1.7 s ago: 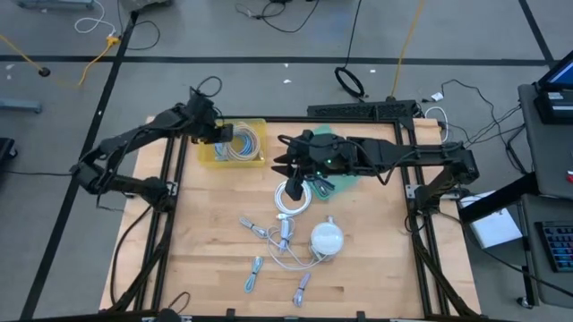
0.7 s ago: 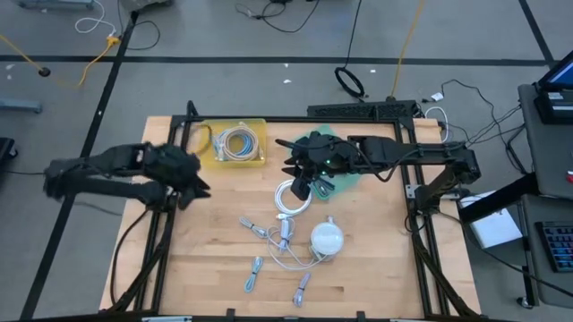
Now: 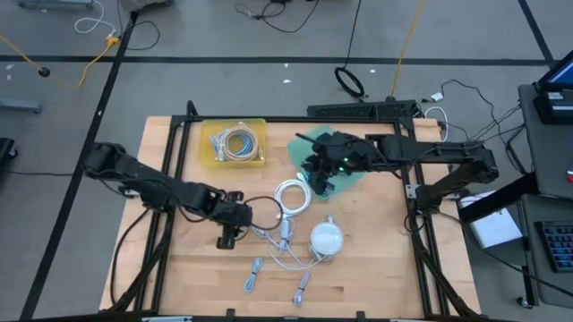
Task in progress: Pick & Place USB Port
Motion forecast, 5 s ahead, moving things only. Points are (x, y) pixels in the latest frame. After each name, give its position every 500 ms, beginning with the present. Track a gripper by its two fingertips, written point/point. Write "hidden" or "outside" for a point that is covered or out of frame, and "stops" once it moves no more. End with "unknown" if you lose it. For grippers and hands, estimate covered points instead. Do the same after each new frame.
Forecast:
gray bundled USB cable: (253, 228) (254, 229) (258, 219) (267, 175) (274, 150) (279, 149) (284, 148) (290, 160) (295, 163) (299, 163) (302, 163)
robot's left gripper: (245, 223)/(243, 233) (253, 219)/(251, 228) (246, 227)/(246, 230) (273, 181)/(273, 182) (283, 168)/(283, 168) (297, 166)/(297, 167) (286, 156)/(286, 156) (291, 173)/(291, 173) (296, 172)/(297, 173) (298, 173)/(299, 174) (270, 179)/(271, 183)
robot's right gripper: (303, 165)/(306, 160) (315, 165)/(318, 161) (317, 165)/(319, 161) (304, 158)/(305, 155) (296, 161)/(296, 158) (294, 163)/(294, 158) (294, 166)/(294, 161) (294, 164)/(294, 160) (294, 163)/(294, 159) (294, 162)/(294, 162) (314, 155)/(315, 154)

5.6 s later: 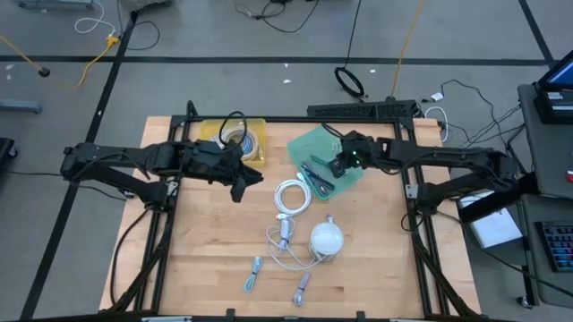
robot's left gripper: (263, 175)/(264, 179) (263, 174)/(264, 178) (261, 177)/(263, 181) (244, 223)/(245, 227) (259, 273)/(262, 277) (258, 281)/(263, 286) (247, 274)/(257, 282) (244, 272)/(253, 281) (266, 262)/(267, 262) (309, 179)/(310, 179) (328, 155)/(329, 154)
robot's right gripper: (337, 154)/(338, 154) (336, 161)/(336, 161) (330, 161)/(334, 158) (321, 158)/(325, 154) (335, 182)/(336, 177) (343, 208)/(343, 201) (347, 218)/(346, 211) (350, 224)/(348, 217) stops

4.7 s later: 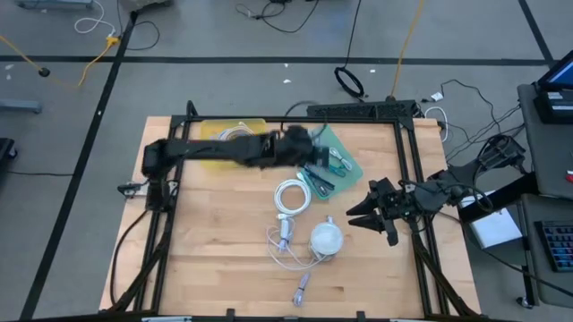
white coiled cable: (292, 198) (292, 198) (292, 198) (292, 198) (292, 198) (292, 198) (292, 198) (292, 198) (292, 201) (288, 202) (262, 158)
robot's left gripper: (321, 154)/(321, 154) (327, 163)/(327, 163) (317, 165)/(322, 166) (322, 175)/(327, 178) (296, 255)/(300, 261) (261, 219)/(266, 224) (290, 186)/(295, 192) (277, 183)/(283, 187) (270, 195)/(281, 201) (276, 201)/(276, 201) (243, 152)/(243, 152)

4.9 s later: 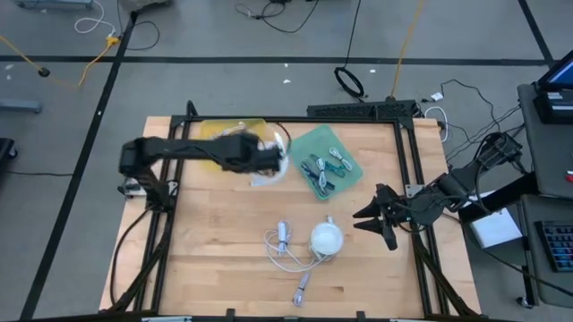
white coiled cable: (269, 164) (241, 141) stops
robot's left gripper: (251, 163)/(252, 163) (225, 131)/(225, 131) (228, 133)/(229, 133) (222, 144)/(223, 145) (220, 139)/(226, 141) (236, 148)/(242, 149) (271, 231)/(275, 234) (306, 294)/(311, 299) (294, 295)/(300, 301) (292, 287)/(302, 296) (292, 293)/(301, 302)
robot's right gripper: (354, 225)/(354, 218) (353, 224)/(353, 216) (351, 216)/(352, 209) (351, 215)/(351, 208) (351, 215)/(351, 208) (351, 217)/(351, 210) (367, 253)/(363, 245) (372, 258)/(368, 249) (370, 259)/(366, 250) stops

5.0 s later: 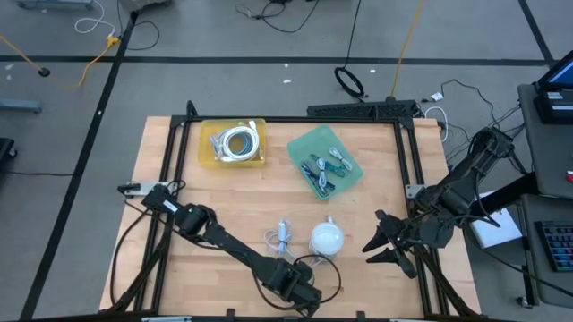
robot's left gripper: (292, 293)/(302, 302) (300, 294)/(310, 302) (304, 292)/(308, 295) (304, 286)/(304, 286) (309, 274)/(310, 275) (292, 289)/(292, 290) (310, 285)/(311, 287) (311, 296)/(311, 296) (289, 288)/(289, 288) (287, 282)/(287, 282) (289, 279)/(289, 279)
robot's right gripper: (367, 261)/(363, 253) (367, 261)/(363, 253) (366, 260)/(363, 251) (366, 260)/(362, 251) (364, 258)/(361, 250) (365, 255)/(362, 246) (369, 266)/(367, 259) (365, 288)/(365, 288) (349, 281)/(349, 281) (334, 294)/(334, 294) (328, 295)/(328, 295)

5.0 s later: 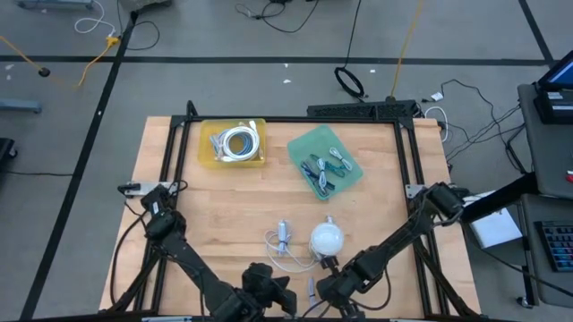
robot's left gripper: (288, 279)/(288, 279) (286, 284)/(286, 284) (286, 284)/(286, 284) (284, 285)/(284, 285) (282, 289)/(282, 289) (282, 290)/(282, 290) (281, 289)/(281, 289) (275, 289)/(275, 289) (258, 269)/(258, 269) (239, 229)/(239, 229) (234, 214)/(234, 214)
robot's right gripper: (329, 296)/(329, 296) (312, 290)/(312, 290) (313, 297)/(313, 297) (319, 314)/(312, 307) (317, 303)/(309, 295) (317, 297)/(314, 293) (304, 304)/(303, 303) (318, 189)/(319, 187) (322, 156)/(323, 155) (336, 169)/(337, 168) (322, 169)/(330, 162)

